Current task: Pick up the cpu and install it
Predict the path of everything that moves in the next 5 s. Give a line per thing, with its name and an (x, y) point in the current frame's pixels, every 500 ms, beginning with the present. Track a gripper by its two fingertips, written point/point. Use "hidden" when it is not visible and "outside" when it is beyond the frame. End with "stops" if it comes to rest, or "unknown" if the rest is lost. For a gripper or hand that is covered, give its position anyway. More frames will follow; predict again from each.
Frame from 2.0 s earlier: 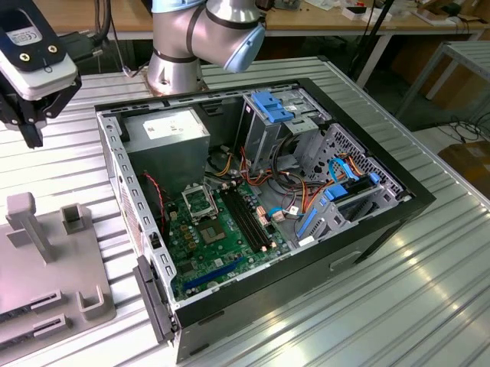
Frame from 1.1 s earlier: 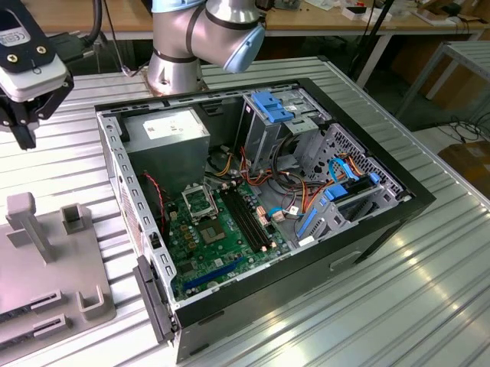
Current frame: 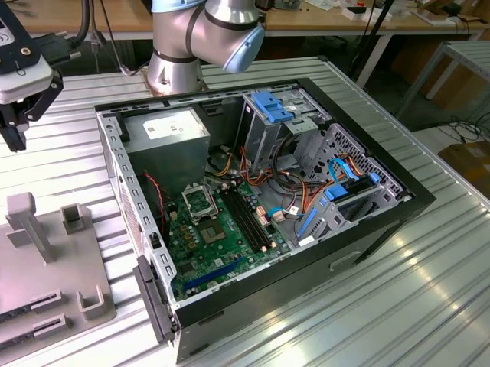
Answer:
gripper: (20, 145)/(19, 145) (16, 145)/(15, 146) (13, 146)/(12, 146) (8, 147)/(8, 147) (5, 148)/(4, 148) (0, 148)/outside outside outside outside outside outside

